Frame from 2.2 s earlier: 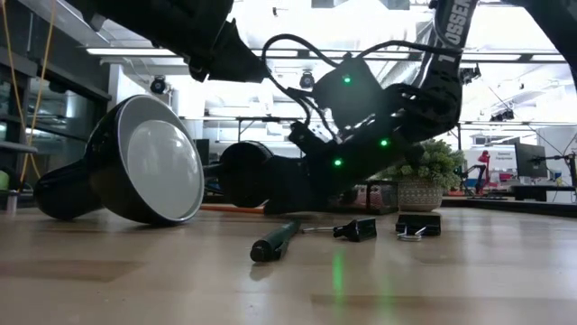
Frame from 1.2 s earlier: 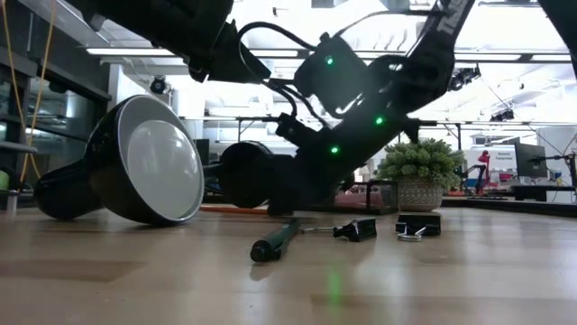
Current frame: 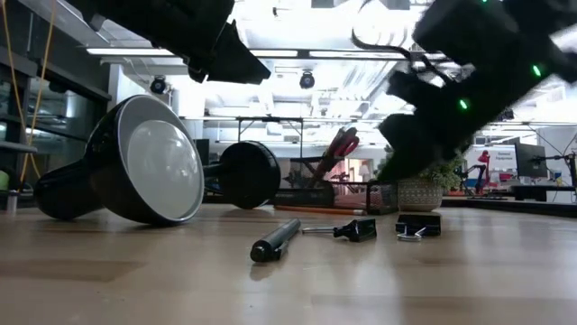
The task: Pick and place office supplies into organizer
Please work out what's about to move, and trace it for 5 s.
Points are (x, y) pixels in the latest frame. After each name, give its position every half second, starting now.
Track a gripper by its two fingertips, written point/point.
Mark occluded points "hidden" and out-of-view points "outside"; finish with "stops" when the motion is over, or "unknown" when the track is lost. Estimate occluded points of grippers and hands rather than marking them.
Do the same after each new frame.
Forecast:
robot's right gripper: (380, 177)/(380, 177) (392, 195)/(397, 195) (377, 207)/(381, 206) (360, 221)/(365, 219) (368, 230)/(374, 228) (376, 234)/(382, 232) (376, 225)/(382, 223) (372, 222)/(379, 220) (366, 220)/(373, 219) (357, 217)/(363, 215) (358, 226)/(360, 226)

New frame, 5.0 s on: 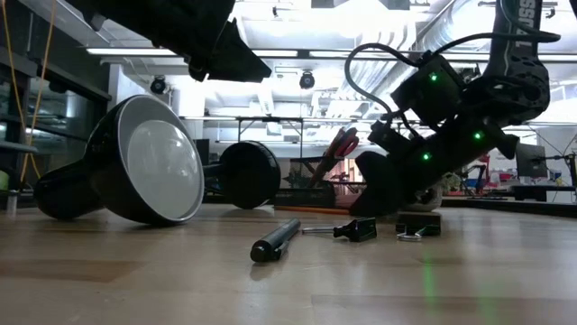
orange pencil: (318, 210) (317, 207) (335, 193) (347, 201) (348, 206) (349, 210) stops
robot's left gripper: (264, 80)/(271, 75) (264, 80)/(271, 75) (264, 80)/(271, 75) (269, 68)/(276, 62) (276, 41)/(284, 31) (275, 55)/(282, 46) stops
robot's right gripper: (358, 226)/(360, 226) (359, 227)/(360, 227) (380, 170)/(380, 171) (393, 91)/(394, 91) (381, 24)/(381, 24) (385, 50)/(385, 50) (431, 150)/(432, 151) (450, 179)/(452, 182) (438, 193)/(441, 193) (421, 220)/(425, 218) (415, 224)/(419, 222)

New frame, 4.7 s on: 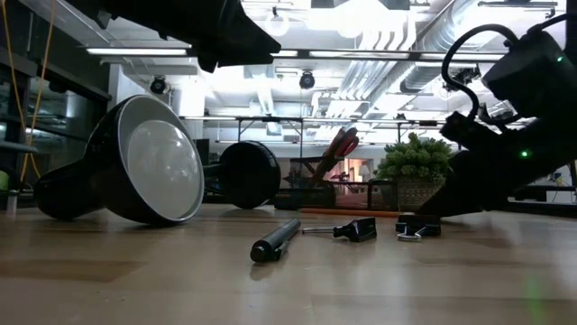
orange pencil: (350, 212) (352, 212) (354, 202) (358, 156) (362, 109) (365, 72) hidden hidden hidden hidden hidden
robot's left gripper: (275, 59)/(281, 50) (275, 59)/(281, 50) (275, 59)/(281, 51) (274, 59)/(281, 51) (272, 60)/(280, 53) (279, 30)/(287, 19) outside outside outside outside outside
robot's right gripper: (419, 221)/(423, 219) (415, 226)/(418, 225) (417, 232)/(417, 232) (415, 209)/(415, 209) (410, 142)/(410, 142) (410, 73)/(410, 73) (392, 5)/(392, 5) outside outside outside outside

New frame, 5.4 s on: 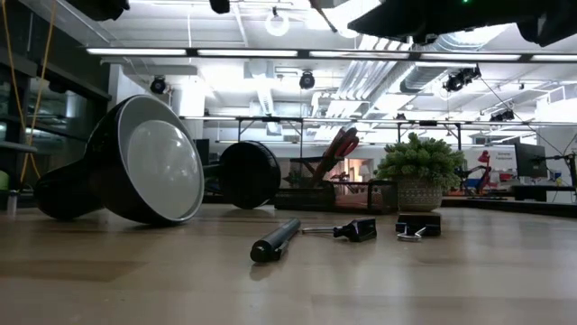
orange pencil: (309, 1) (303, 53) (318, 91) (314, 131) (312, 147) (316, 158) (320, 163) stops
robot's left gripper: outside (285, 22)/(285, 22) (321, 66)/(321, 66) (322, 111)/(322, 111) (317, 128)/(317, 128) (318, 133)/(323, 134) (324, 122)/(332, 120) (335, 107)/(340, 106) (303, 125)/(305, 124) (281, 104)/(287, 97) (275, 68)/(286, 47)
robot's right gripper: (346, 24)/(352, 26) (353, 75)/(358, 76) (357, 91)/(361, 92) (357, 93)/(361, 95) (357, 93)/(361, 95) (357, 93)/(361, 95) (363, 101)/(367, 101) (390, 109)/(393, 110) (409, 122)/(406, 124) (406, 119)/(403, 121) (399, 105)/(397, 109)

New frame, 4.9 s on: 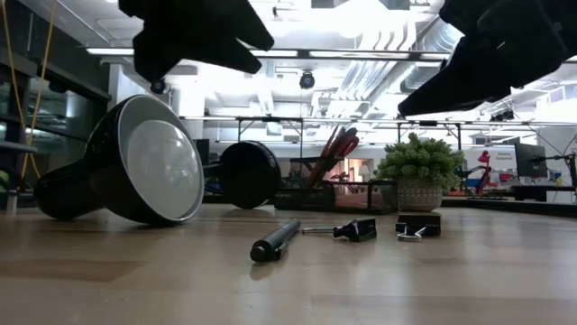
black pen: (277, 240) (277, 240) (277, 240) (277, 240) (277, 240) (277, 240) (277, 240) (282, 240) (287, 239) (291, 237) (295, 235)
black binder clip: (349, 230) (349, 230) (349, 230) (349, 230) (349, 230) (349, 230) (349, 230) (349, 230) (360, 231) (378, 232) (396, 233)
robot's left gripper: (264, 72)/(274, 55) (293, 106)/(312, 83) (305, 102)/(311, 99) (294, 185)/(295, 185) (285, 248)/(285, 248) (223, 294)/(223, 294) (241, 236)/(265, 232) (268, 246)/(302, 242) (272, 251)/(304, 249) (285, 250)/(288, 250) (286, 246)/(288, 246)
robot's right gripper: (400, 109)/(398, 112) (400, 108)/(398, 111) (403, 113)/(400, 115) (408, 126)/(402, 128) (407, 122)/(401, 124) (408, 122)/(401, 124) (409, 122)/(402, 124) (407, 117)/(400, 120) stops

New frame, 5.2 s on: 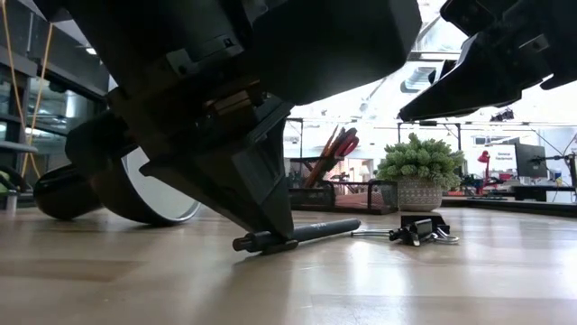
black pen: (297, 235) (288, 236) (290, 236) (293, 237) (296, 237) (297, 237) (278, 202) (258, 90) (260, 45) (269, 59) (278, 82)
robot's left gripper: (285, 242)/(286, 242) (272, 222)/(273, 222) (304, 211)/(315, 210) (308, 208)/(330, 207) (311, 239)/(327, 239) (314, 249)/(318, 249) (299, 210)/(300, 210) (273, 101)/(273, 101) (265, 46)/(265, 46) (267, 66)/(267, 66) (280, 84)/(280, 84)
robot's right gripper: (406, 113)/(399, 117) (406, 114)/(400, 118) (406, 114)/(400, 118) (406, 112)/(399, 116) (405, 110)/(399, 115) (404, 106)/(397, 112) (401, 107)/(395, 111) (401, 115)/(396, 117) (400, 114)/(396, 116) (398, 114)/(394, 115) (380, 123)/(378, 123)

